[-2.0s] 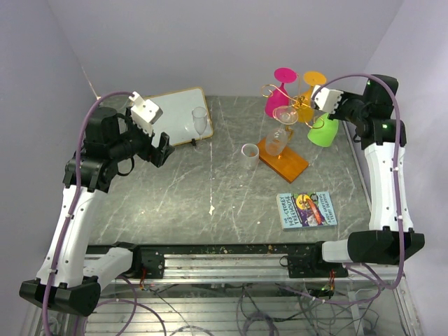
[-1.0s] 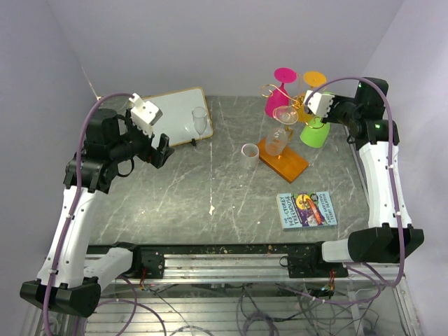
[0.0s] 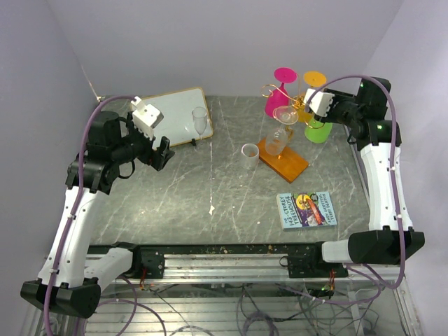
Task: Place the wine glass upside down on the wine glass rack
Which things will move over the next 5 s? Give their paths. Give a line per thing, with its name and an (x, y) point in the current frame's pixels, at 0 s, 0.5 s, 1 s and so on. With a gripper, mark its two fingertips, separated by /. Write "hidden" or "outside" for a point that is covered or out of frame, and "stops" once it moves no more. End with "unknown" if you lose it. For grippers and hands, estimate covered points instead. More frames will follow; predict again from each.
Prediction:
clear champagne flute: (200, 127) (200, 127) (200, 127) (200, 127) (200, 127) (200, 127) (200, 128) (200, 129) (198, 133) (192, 131) (188, 113)
robot's left gripper: (154, 135)/(174, 152) (155, 136)/(174, 152) (153, 136)/(174, 150) (150, 121)/(172, 129) (177, 101)/(196, 108) (191, 104)/(203, 108) (193, 109)/(201, 112) (196, 114)/(197, 114) (193, 118)/(194, 119) (180, 117)/(180, 118) (170, 101)/(171, 102)
robot's right gripper: (327, 107)/(331, 96) (322, 106)/(329, 92) (322, 90)/(337, 75) (315, 95)/(342, 71) (315, 99)/(340, 77) (314, 101)/(338, 80) (313, 104)/(337, 82) (313, 106)/(336, 85) (312, 110)/(334, 89) (285, 109)/(298, 91) (233, 115)/(240, 104)

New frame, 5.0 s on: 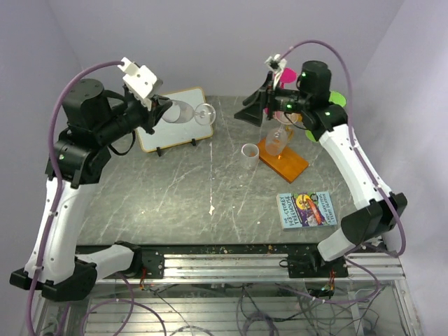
clear champagne flute: (188, 113) (187, 119) (187, 122) (189, 122) (197, 120) (218, 112) (237, 114) (250, 116) (259, 116) stops
robot's left gripper: (171, 101)/(172, 102) (167, 110)/(168, 111) (170, 111)/(171, 112) (172, 112)/(173, 113) (164, 111)/(174, 125) (145, 113)/(166, 140) (142, 128)/(165, 150) (143, 135)/(165, 154) (145, 135)/(167, 154) stops
robot's right gripper: (234, 115)/(242, 103) (214, 120)/(220, 112) (213, 119)/(214, 115) (213, 118)/(214, 117) (225, 105)/(226, 104) (251, 88)/(251, 87) (266, 86)/(267, 84) (273, 84)/(274, 83) (282, 85)/(283, 83) (283, 84)/(284, 82) (279, 83)/(280, 82)

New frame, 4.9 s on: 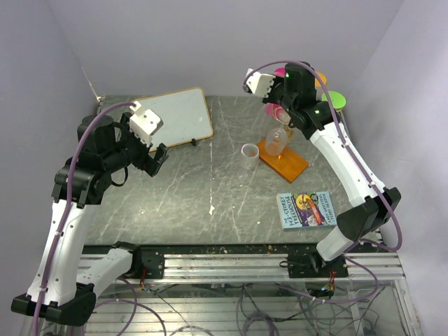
robot's right gripper: (281, 83)/(281, 81) (274, 85)/(274, 84) (268, 85)/(269, 84) (264, 88)/(264, 86) (266, 92)/(266, 90) (266, 95)/(267, 92) (266, 95)/(267, 88) (266, 95)/(267, 88) (265, 97)/(266, 87) (261, 98)/(263, 87) (257, 94)/(260, 83)

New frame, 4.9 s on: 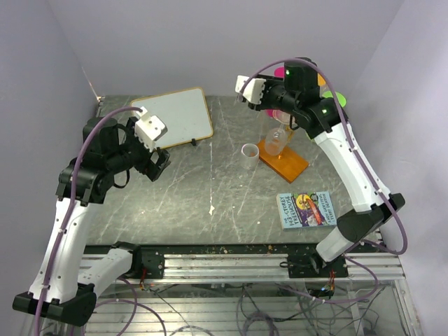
clear wine glass: (249, 160) (249, 160) (249, 160) (249, 160) (249, 160) (247, 160) (236, 161) (211, 142) (192, 120) (191, 107) (190, 98)
robot's left gripper: (151, 140)/(170, 161) (163, 142)/(180, 159) (202, 141)/(216, 156) (234, 137)/(247, 149) (245, 140)/(255, 148) (245, 146)/(248, 149) (237, 150)/(237, 150) (198, 126)/(198, 126) (172, 110)/(172, 110) (169, 91)/(169, 91) (168, 87)/(168, 87)
robot's right gripper: (258, 94)/(260, 82) (271, 95)/(278, 84) (321, 96)/(339, 83) (330, 102)/(354, 90) (329, 105)/(352, 93) (329, 104)/(352, 92) (327, 105)/(351, 91) (324, 99)/(346, 84) (286, 97)/(297, 84) (234, 115)/(242, 103) (217, 114)/(225, 105)

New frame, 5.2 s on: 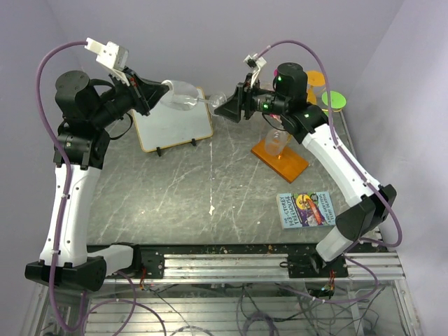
clear wine glass: (190, 98) (190, 100) (190, 100) (190, 101) (201, 101) (216, 96) (229, 106) (240, 118) (247, 134) (263, 148) (289, 150)
robot's left gripper: (168, 86)/(168, 86) (170, 89)/(170, 89) (171, 89)/(171, 89) (171, 91)/(171, 91) (172, 102)/(179, 109) (169, 104)/(177, 112) (149, 103)/(169, 115) (134, 107)/(160, 118) (137, 111)/(162, 123) (142, 114)/(165, 127) (145, 114)/(167, 128)
robot's right gripper: (215, 110)/(222, 104) (216, 107)/(220, 104) (216, 106)/(220, 104) (216, 105)/(218, 104) (231, 93)/(232, 92) (248, 84)/(249, 84) (273, 77)/(274, 76) (270, 90)/(271, 89) (265, 102)/(265, 101) (284, 115)/(284, 114) (327, 129)/(327, 128)

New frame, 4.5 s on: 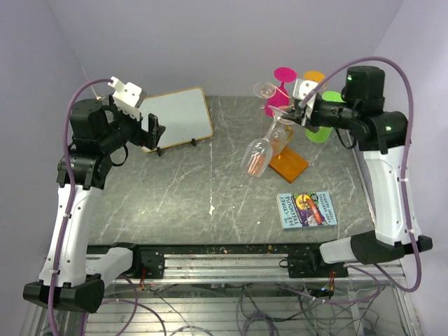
clear wine glass: (261, 148) (287, 150) (313, 152) (319, 149) (317, 143) (310, 141) (304, 141) (304, 144) (308, 146) (310, 148) (311, 150)
robot's right gripper: (283, 115)/(283, 114) (326, 129)/(327, 128) (343, 130)/(343, 129) (337, 122)/(338, 120) (330, 115)/(330, 114) (322, 110)/(322, 109) (314, 111)/(314, 110) (315, 115)/(315, 113) (320, 118)/(320, 116) (323, 119)/(323, 118) (324, 122)/(324, 120)

